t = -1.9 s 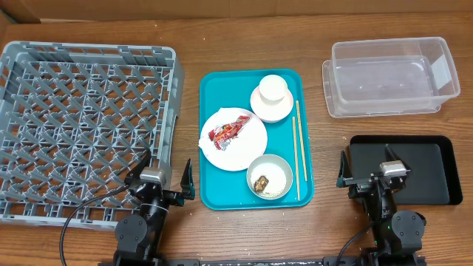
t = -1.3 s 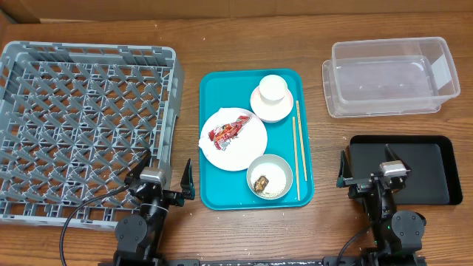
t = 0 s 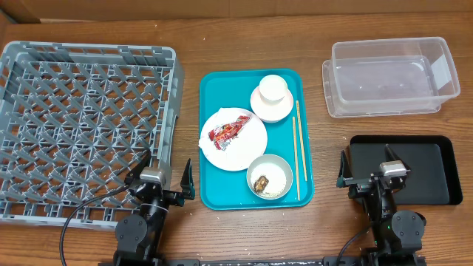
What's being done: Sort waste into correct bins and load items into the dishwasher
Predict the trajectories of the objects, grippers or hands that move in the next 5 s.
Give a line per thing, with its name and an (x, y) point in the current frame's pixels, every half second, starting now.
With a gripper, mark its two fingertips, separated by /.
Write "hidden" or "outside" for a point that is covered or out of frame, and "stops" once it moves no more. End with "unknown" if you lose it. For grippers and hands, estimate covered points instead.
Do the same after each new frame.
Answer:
robot's left gripper: (150, 155)/(188, 160) (150, 155)/(188, 160) (156, 154)/(193, 161) (171, 147)/(204, 168) (168, 144)/(204, 169) (178, 94)/(216, 113) (201, 104)/(233, 115) (201, 110)/(239, 120) (201, 105)/(240, 111) (211, 110)/(240, 112) (226, 118)/(251, 124)

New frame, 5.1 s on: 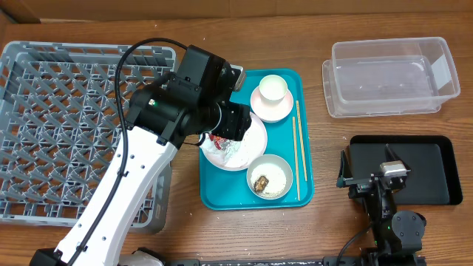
robot's left gripper: (224, 117)/(248, 123) (223, 115)/(252, 123) (225, 106)/(257, 115) (155, 77)/(197, 72) (67, 133)/(93, 97) stops
robot's right gripper: (344, 151)/(385, 146) (344, 151)/(385, 146) (344, 151)/(385, 146) (344, 151)/(385, 146) (339, 153)/(379, 145) (301, 258)/(310, 220) (306, 218)/(336, 177) (334, 126)/(378, 87) (309, 104)/(314, 55) (313, 51)/(341, 51) (281, 81)/(311, 77)

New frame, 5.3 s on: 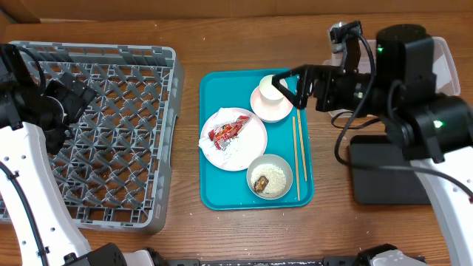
red wrapper: (228, 132) (228, 132) (228, 132) (228, 132) (228, 132) (228, 132) (227, 131) (225, 131) (224, 131) (279, 96) (345, 68)
robot's right gripper: (275, 78)/(301, 79) (236, 102)/(251, 111) (233, 113)/(244, 124) (230, 114)/(241, 126) (226, 121)/(238, 131) (227, 118)/(239, 129) (232, 124)/(241, 132) (234, 125)/(239, 129) (233, 119)/(233, 119) (267, 77)/(267, 77) (372, 54)/(373, 58)

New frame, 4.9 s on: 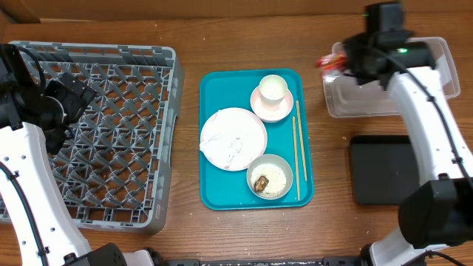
red wrapper: (334, 62) (387, 93) stops
small white napkin: (224, 138) (224, 138) (224, 138) (224, 138) (224, 138) (224, 138) (226, 138) (262, 116) (321, 80) (363, 74) (364, 76)
robot's right gripper: (356, 56)/(356, 57) (387, 44)/(389, 56) (283, 67)/(298, 80) (219, 122)/(247, 130) (223, 131)/(245, 138) (224, 140)/(242, 146) (233, 147)/(236, 148) (240, 125)/(240, 125) (295, 76)/(295, 76) (390, 44)/(394, 52) (341, 39)/(360, 65)

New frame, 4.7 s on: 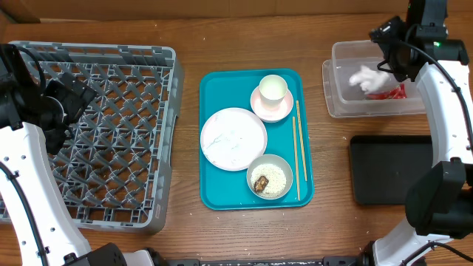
large white napkin: (228, 146) (228, 146) (228, 146) (228, 146) (228, 146) (228, 146) (223, 103) (345, 65) (398, 59) (401, 65) (401, 65)
robot's right gripper: (377, 34)/(395, 62) (300, 60)/(323, 80) (222, 113)/(257, 117) (227, 137)/(244, 140) (221, 151)/(236, 153) (232, 151)/(232, 151) (234, 101)/(234, 101) (358, 44)/(358, 44) (395, 28)/(413, 50) (380, 36)/(400, 60) (424, 40)/(454, 77)

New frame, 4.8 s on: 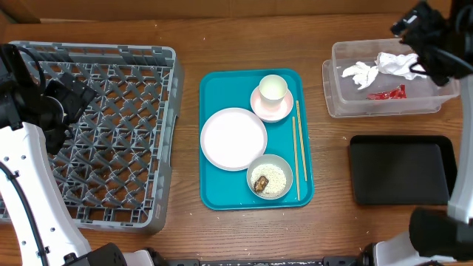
robot's left gripper: (66, 135)/(90, 97) (66, 134)/(90, 97) (66, 134)/(90, 97) (66, 134)/(90, 97) (66, 134)/(90, 97) (66, 134)/(90, 97) (76, 131)/(96, 92) (150, 119)/(182, 95) (150, 113)/(189, 98) (142, 109)/(182, 95) (165, 104)/(204, 96)
robot's right gripper: (399, 28)/(428, 62) (462, 67)/outside (401, 70)/(431, 104) (321, 78)/(360, 92) (286, 107)/(323, 112) (290, 105)/(328, 110) (360, 87)/(392, 110) (364, 85)/(396, 109) (336, 92)/(367, 114) (282, 80)/(315, 90) (302, 73)/(335, 86)

